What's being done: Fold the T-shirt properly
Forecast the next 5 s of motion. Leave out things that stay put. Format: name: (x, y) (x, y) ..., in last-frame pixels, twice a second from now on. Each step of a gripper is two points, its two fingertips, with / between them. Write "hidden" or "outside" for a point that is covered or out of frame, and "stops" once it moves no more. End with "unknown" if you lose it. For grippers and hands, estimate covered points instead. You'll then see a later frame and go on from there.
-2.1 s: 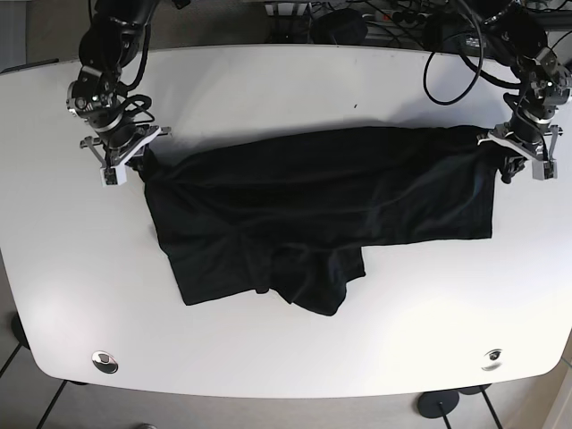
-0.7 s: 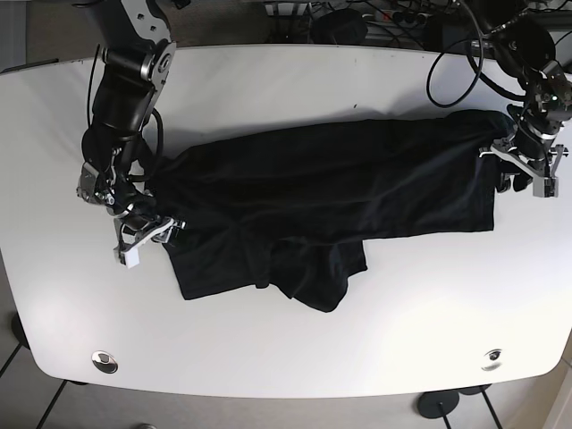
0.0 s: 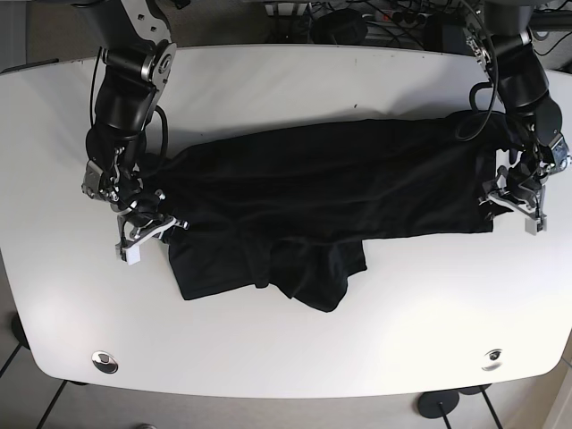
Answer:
black T-shirt: (316, 198) (315, 198) (317, 211) (344, 356) (335, 326) (388, 280) (414, 233) (386, 215) (357, 197) (356, 195) (350, 194)
robot's left gripper: (507, 215)/(489, 220) (475, 228)/(474, 229) (506, 282)/(505, 282) outside (521, 335)/(519, 335) (531, 167)/(530, 167) (549, 127)/(548, 127) (548, 129)/(547, 129) (543, 142)/(542, 142) (536, 153)/(535, 153) (537, 160)/(536, 160)
robot's right gripper: (176, 241)/(174, 241) (174, 244)/(172, 244) (134, 286)/(132, 286) outside (95, 317)/(93, 317) (202, 245)/(167, 248) (269, 250)/(238, 254) (268, 246)/(266, 246) (210, 164)/(201, 166) (201, 209)/(165, 207) (189, 188)/(187, 188)

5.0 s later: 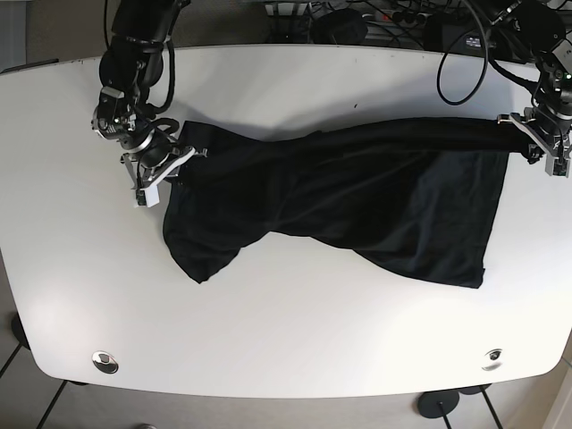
black T-shirt: (350, 194) (327, 232) (332, 298) (357, 383) (290, 259) (299, 232) (308, 204) (313, 188) stops
robot's left gripper: (537, 160)/(536, 160) (501, 272)/(500, 272) outside outside (504, 238)/(502, 238) (521, 120)/(520, 120) (519, 100)/(518, 100) (514, 105)/(513, 105) (514, 105)/(513, 105) (508, 107)/(507, 107) (508, 107)/(507, 107)
robot's right gripper: (189, 188)/(187, 188) (155, 232)/(153, 233) (144, 409)/(142, 409) outside (143, 195)/(142, 195) (146, 120)/(145, 121) (156, 106)/(146, 107) (160, 106)/(133, 110) (174, 101)/(150, 105) (169, 101)/(149, 104) (179, 79)/(155, 82)

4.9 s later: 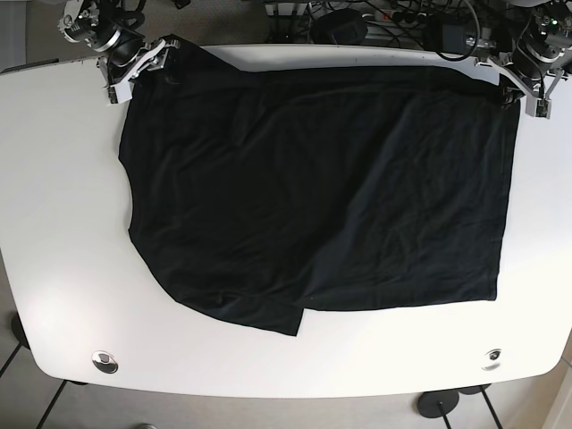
black T-shirt: (313, 188) (316, 182) (316, 182) (314, 186) (304, 199) (306, 209) stops
robot's left gripper: (508, 107)/(507, 107) (504, 105)/(503, 105) (504, 113)/(503, 113) (505, 112)/(504, 112) (521, 150)/(520, 150) (499, 184)/(498, 184) (501, 181)/(493, 180) (504, 155)/(491, 152) (496, 148)/(487, 147) (497, 147)/(488, 145) (515, 160)/(506, 159)
robot's right gripper: (178, 82)/(154, 85) (187, 68)/(165, 72) (211, 63)/(188, 70) (193, 79)/(191, 80) (158, 120)/(156, 120) (158, 169)/(156, 170) (174, 185)/(142, 197) (181, 105)/(144, 118) (135, 126)/(133, 126) (119, 187)/(87, 194) (155, 159)/(115, 174)

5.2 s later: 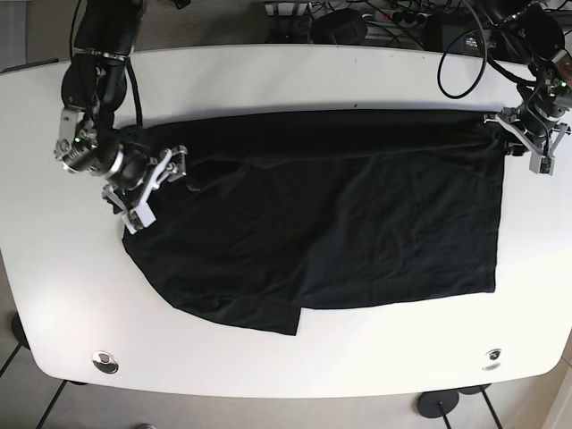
black T-shirt: (305, 211) (305, 211) (305, 211) (306, 212) (305, 211) (305, 211) (306, 211) (306, 199) (306, 170) (307, 160) (307, 160)
robot's left gripper: (515, 159)/(506, 158) (514, 152)/(505, 151) (513, 152)/(505, 151) (509, 143)/(501, 142) (512, 160)/(503, 160) (520, 158)/(501, 158) (498, 142)/(480, 142) (494, 117)/(492, 116) (507, 95)/(489, 91) (510, 182)/(491, 178) (511, 205)/(493, 202)
robot's right gripper: (200, 191)/(161, 208) (199, 208)/(187, 213) (169, 252)/(167, 252) (177, 280)/(155, 286) (124, 185)/(84, 186) (137, 159)/(121, 159) (134, 158)/(130, 158) (123, 137)/(120, 137) (132, 89)/(112, 89) (132, 174)/(91, 177) (166, 239)/(132, 240)

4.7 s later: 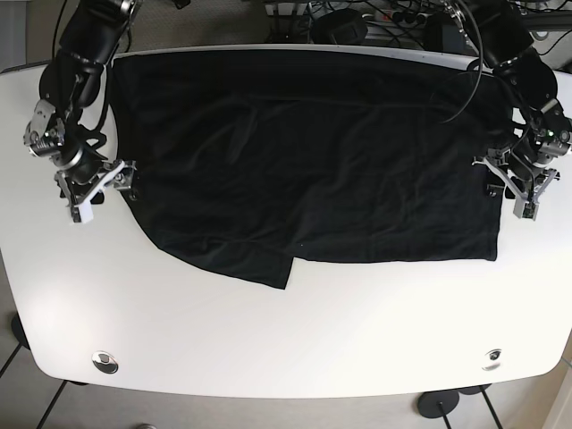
black T-shirt: (307, 160) (307, 160) (307, 160) (307, 160) (308, 161) (306, 157) (297, 130) (293, 116) (293, 116) (295, 115) (297, 112)
robot's left gripper: (508, 196)/(489, 193) (518, 205)/(501, 202) (517, 239)/(502, 243) (491, 249)/(476, 253) (480, 249)/(479, 249) (493, 254)/(492, 254) (510, 192)/(508, 192) (511, 156)/(496, 154) (489, 173)/(474, 169) (486, 159)/(472, 156) (486, 156)/(471, 153)
robot's right gripper: (138, 199)/(101, 201) (181, 238)/(148, 242) (179, 235)/(176, 236) (179, 235)/(176, 235) (180, 234)/(178, 234) (149, 241)/(146, 242) (132, 162)/(129, 163) (152, 124)/(124, 130) (187, 184)/(159, 190) (216, 183)/(210, 185) (165, 154)/(162, 155)

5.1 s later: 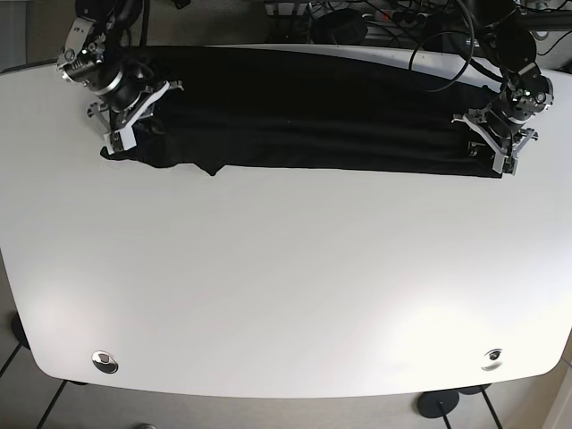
black T-shirt: (298, 111) (300, 110) (300, 123) (289, 160) (286, 168) (272, 168) (255, 169) (240, 170) (231, 171) stops
robot's left gripper: (486, 155)/(471, 153) (488, 155)/(473, 152) (494, 150)/(479, 147) (486, 190)/(472, 189) (497, 161)/(476, 162) (472, 158)/(470, 158) (345, 169)/(342, 167) (291, 180)/(273, 170) (262, 207)/(243, 195) (353, 164)/(344, 159) (366, 182)/(356, 178)
robot's right gripper: (160, 135)/(158, 135) (134, 105)/(113, 104) (180, 121)/(176, 121) (157, 174)/(153, 174) (151, 174)/(148, 174) (152, 173)/(148, 173) (152, 173)/(148, 173) (154, 173)/(151, 173) (155, 174)/(151, 174) (120, 193)/(91, 190) (112, 181)/(89, 171)

